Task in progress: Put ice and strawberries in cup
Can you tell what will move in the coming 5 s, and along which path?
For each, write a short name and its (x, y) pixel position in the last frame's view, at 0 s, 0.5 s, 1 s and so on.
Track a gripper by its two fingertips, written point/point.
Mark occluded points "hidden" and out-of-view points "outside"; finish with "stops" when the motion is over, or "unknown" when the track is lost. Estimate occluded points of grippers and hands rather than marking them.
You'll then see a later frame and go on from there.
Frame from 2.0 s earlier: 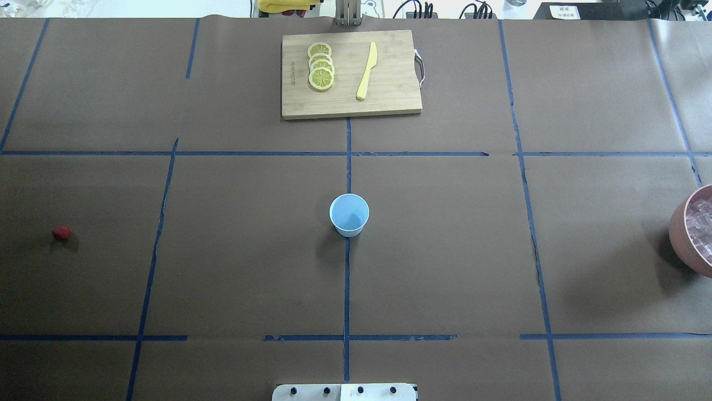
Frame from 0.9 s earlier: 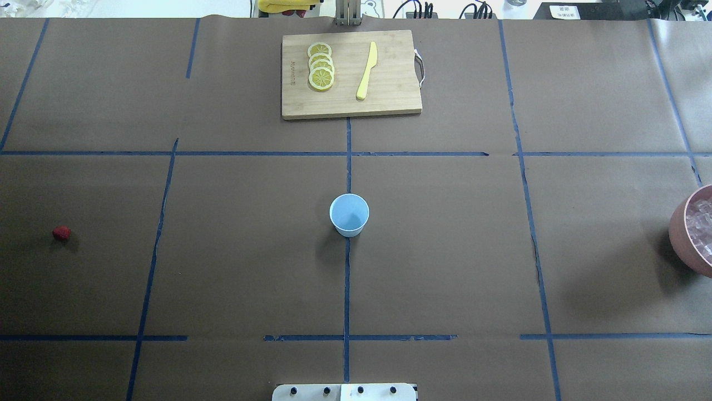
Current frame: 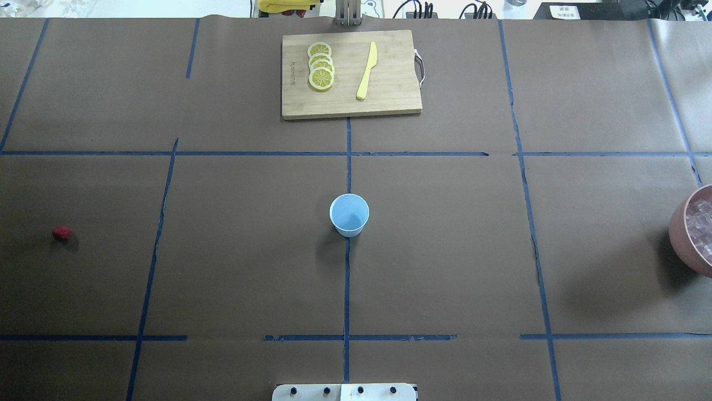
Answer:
clear ice cube: hidden hidden hidden hidden hidden hidden hidden hidden hidden (520, 141) (434, 181)
robot's right gripper: outside outside outside outside outside outside outside outside outside (579, 127)/(590, 126) (412, 188)/(423, 188)

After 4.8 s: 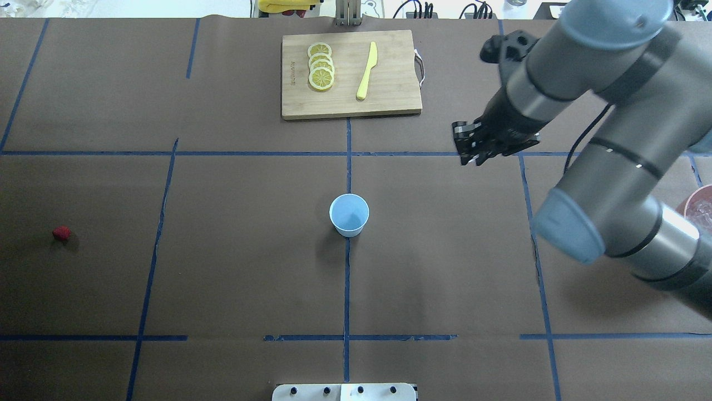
clear ice cube: (472, 163) (377, 208) (353, 208) (346, 213) (347, 219) stops
robot's right gripper: (460, 163)/(471, 163) (360, 210)/(371, 210) (343, 204)/(354, 205) (339, 209)/(350, 209) (331, 209)/(359, 209) (344, 192)/(391, 194) (438, 163)/(487, 163) (558, 146)/(608, 135) (655, 167)/(702, 154) (698, 203)/outside outside

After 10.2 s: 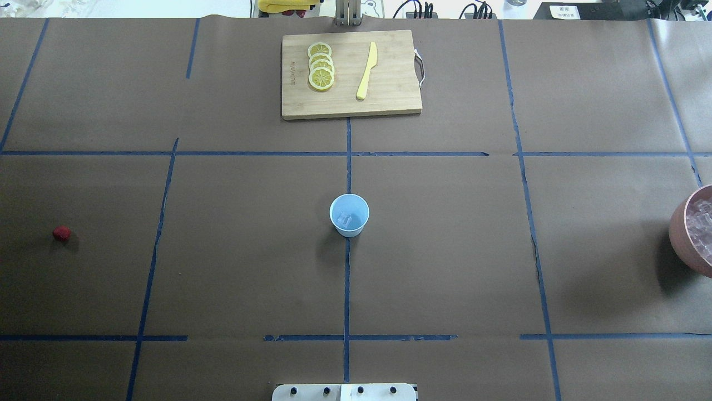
clear ice cube: hidden hidden (651, 155) (537, 150) (405, 185) (365, 196) (357, 200) (349, 204) (347, 213) stops
robot's right gripper: outside outside (648, 143)/(659, 138) (487, 157)/(498, 156) (376, 189)/(388, 189) (345, 193)/(355, 192) (337, 192)/(347, 192) (339, 198)/(350, 197) (335, 202)/(361, 201) (349, 194)/(394, 193) (455, 181)/(505, 177)

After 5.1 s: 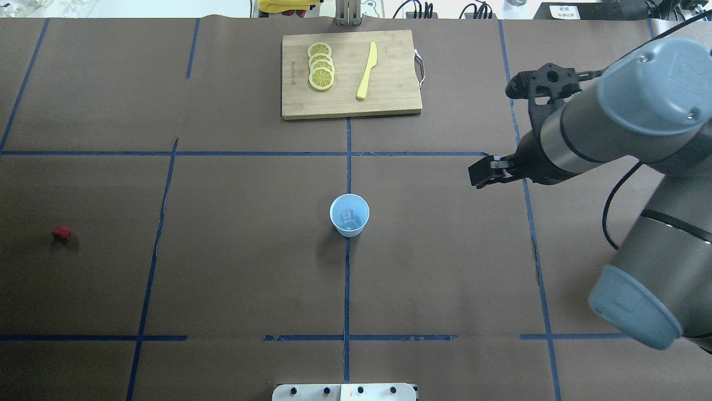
robot's right gripper: (480, 183)/(531, 177) (594, 189)/(643, 175) (693, 212)/outside outside outside outside outside outside outside outside (711, 237)/outside

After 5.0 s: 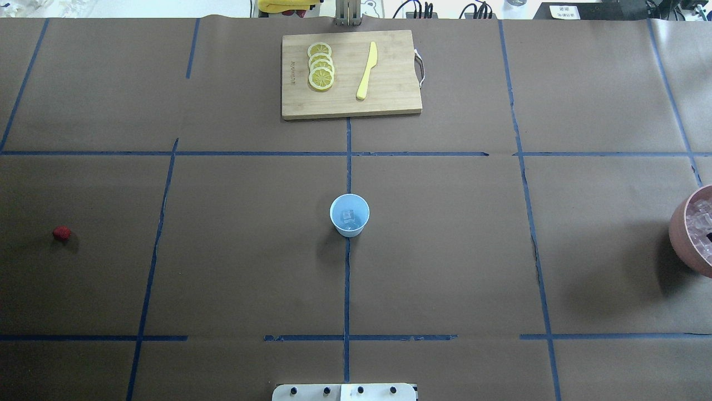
clear ice cube: hidden hidden (476, 173) (407, 188) (358, 204) (347, 210) (350, 213) stops
robot's left gripper: outside outside outside outside outside outside outside outside outside outside outside/(28, 212)
robot's right gripper: (711, 239)/outside (675, 182)/(688, 176) (509, 168)/(525, 166) (379, 190)/(396, 190) (336, 203)/(353, 204) (336, 208)/(352, 208) (338, 208)/(356, 208) (333, 205)/(380, 205) (408, 189)/(459, 188) (516, 159)/(567, 150) (653, 131)/(704, 118)

